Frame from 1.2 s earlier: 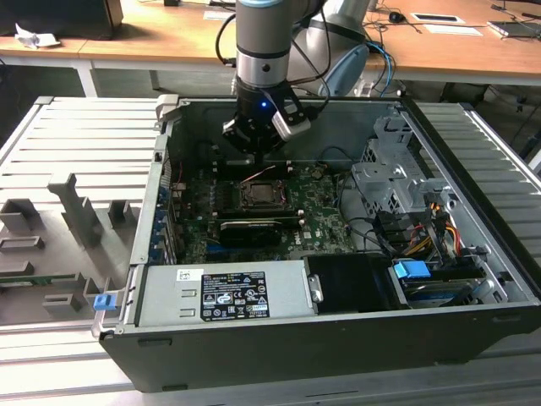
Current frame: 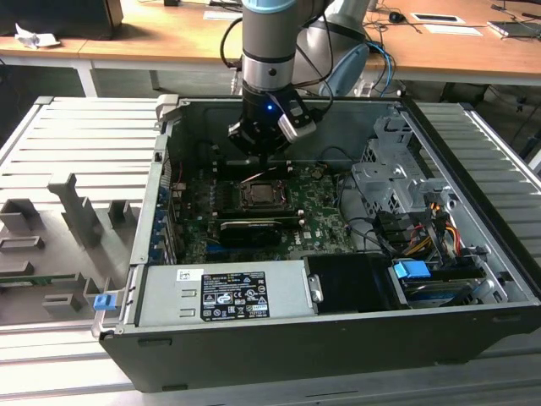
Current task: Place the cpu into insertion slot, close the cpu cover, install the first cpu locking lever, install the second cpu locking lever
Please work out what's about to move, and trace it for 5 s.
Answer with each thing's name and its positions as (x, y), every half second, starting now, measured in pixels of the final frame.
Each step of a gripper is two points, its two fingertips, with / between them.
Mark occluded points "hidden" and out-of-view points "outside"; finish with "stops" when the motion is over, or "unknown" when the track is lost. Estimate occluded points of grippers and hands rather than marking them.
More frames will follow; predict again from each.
gripper: (262, 172)/(261, 172) (263, 173)/(263, 173) (268, 178)/(267, 178) (268, 179)/(268, 179) (268, 181)/(268, 181) (268, 180)/(268, 180) (268, 175)/(268, 175) (269, 176)/(268, 176) (269, 176)/(268, 176) (269, 177)/(269, 177) (270, 169)/(269, 169)

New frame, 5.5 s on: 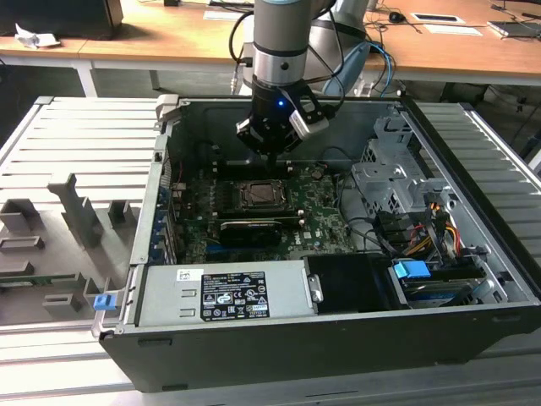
gripper: (270, 171)/(270, 171) (270, 172)/(270, 172) (270, 173)/(270, 173) (271, 175)/(270, 175) (271, 177)/(271, 177) (271, 176)/(271, 176) (272, 179)/(271, 179) (271, 181)/(270, 181) (271, 185)/(271, 185) (272, 188)/(271, 188) (272, 194)/(271, 194)

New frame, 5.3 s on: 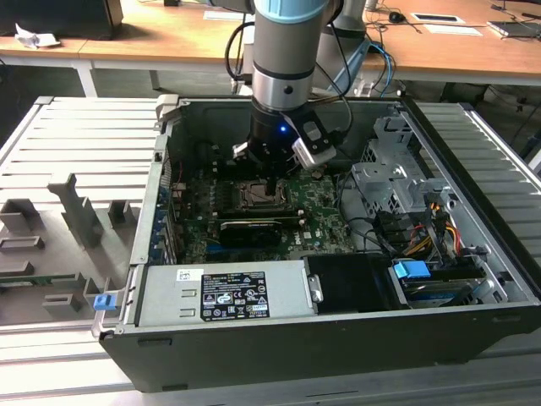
gripper: (269, 195)/(269, 195) (269, 198)/(269, 198) (268, 201)/(268, 201) (262, 202)/(262, 202) (261, 205)/(261, 205) (261, 205)/(261, 205) (261, 205)/(261, 205) (258, 205)/(257, 205) (257, 205)/(257, 205) (257, 206)/(256, 206) (253, 207)/(253, 207)

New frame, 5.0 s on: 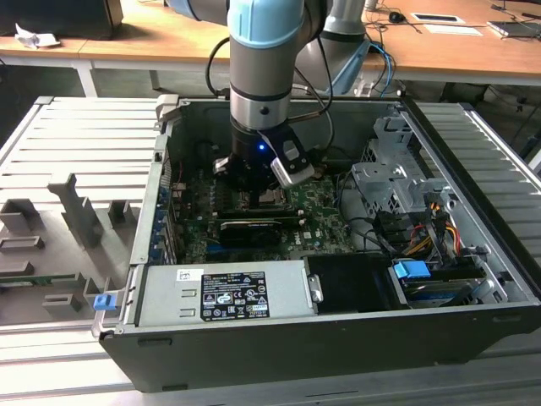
gripper: (253, 207)/(253, 207) (251, 209)/(251, 209) (248, 209)/(247, 209) (244, 208)/(244, 208) (241, 209)/(241, 209) (241, 210)/(241, 210) (241, 210)/(241, 210) (241, 209)/(240, 209) (240, 210)/(240, 210) (240, 206)/(240, 206) (240, 202)/(240, 202)

